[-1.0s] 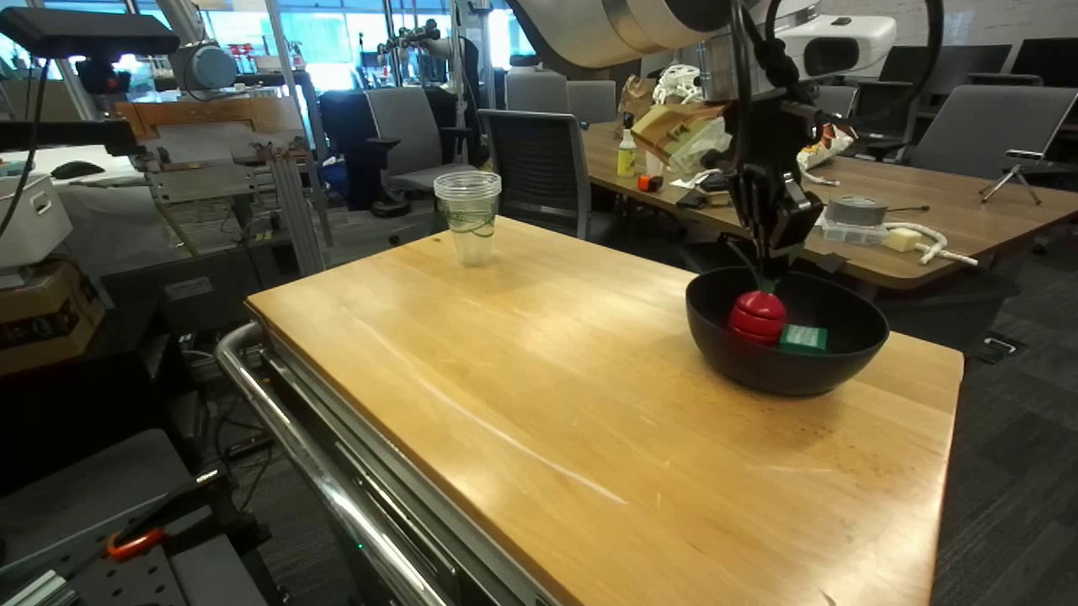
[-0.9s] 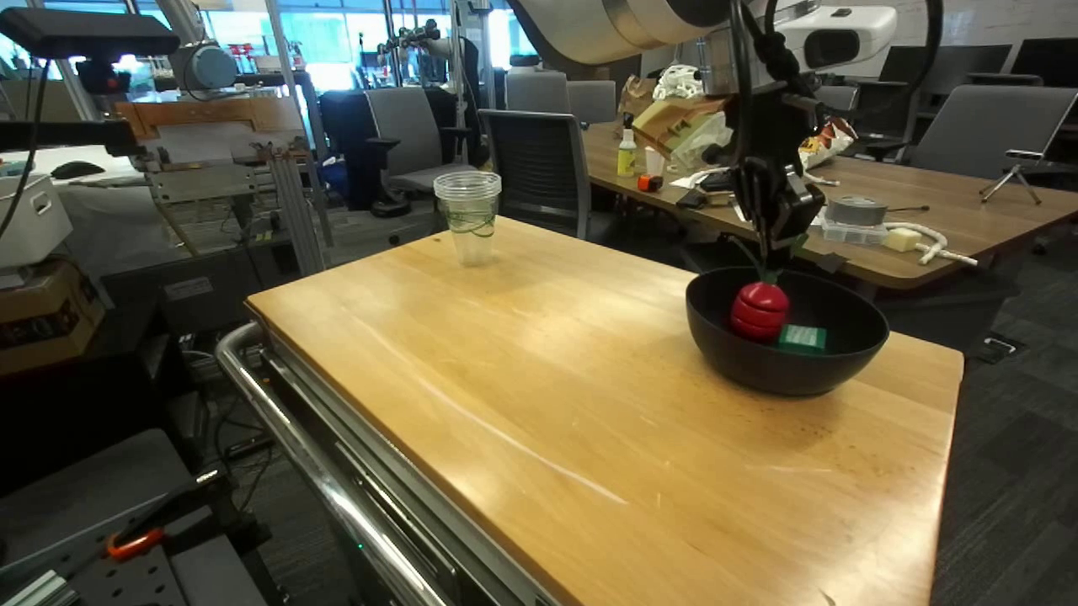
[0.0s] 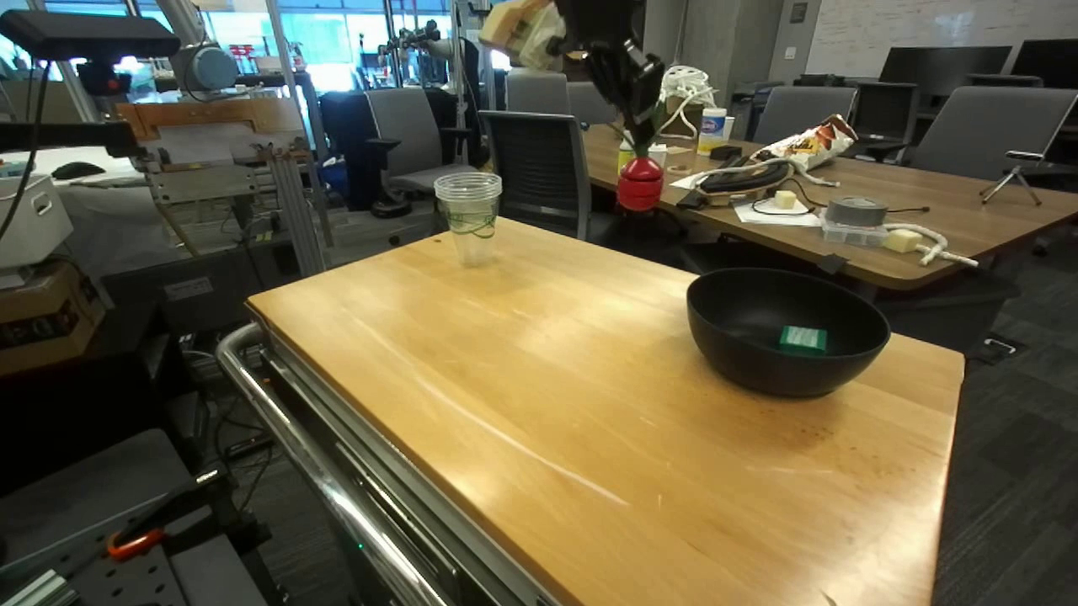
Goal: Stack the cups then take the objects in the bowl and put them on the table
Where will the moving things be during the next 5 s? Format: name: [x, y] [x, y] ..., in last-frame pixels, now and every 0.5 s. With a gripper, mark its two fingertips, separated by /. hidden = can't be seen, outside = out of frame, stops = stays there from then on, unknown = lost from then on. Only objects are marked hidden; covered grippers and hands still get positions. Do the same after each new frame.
red toy radish with green leaves: [638, 172] [598, 245] stops
gripper: [646, 138]/[644, 137] [601, 222]/[599, 221] [623, 198]/[607, 187] [677, 170]/[638, 155] [683, 197]/[641, 188] [774, 183]/[694, 186] [755, 207]/[665, 205] [752, 193]/[646, 181] [758, 199]/[653, 187] [796, 242]/[700, 217] [841, 308]/[769, 266]

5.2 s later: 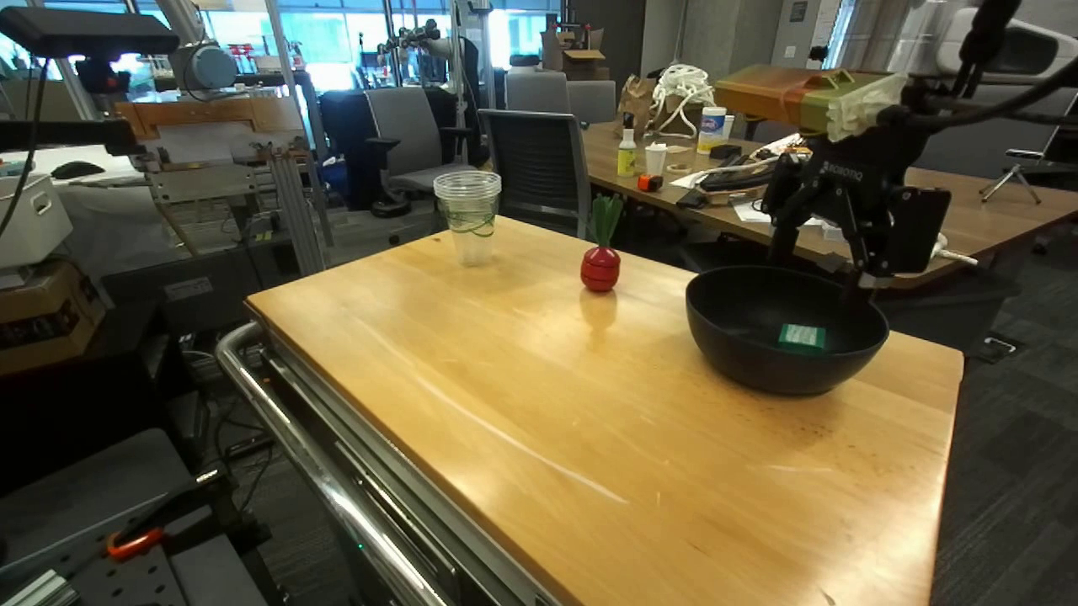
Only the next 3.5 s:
green block: [803, 345] [804, 345] [805, 346] [803, 345] [786, 308] [683, 261] [549, 320] [546, 332]
gripper: [849, 316]/[779, 273] [840, 313]/[777, 269] [824, 370]/[773, 321] [817, 379]/[791, 352] [831, 356]/[796, 334] [709, 281]/[672, 271] [569, 341]/[540, 328] [556, 369]/[499, 340]

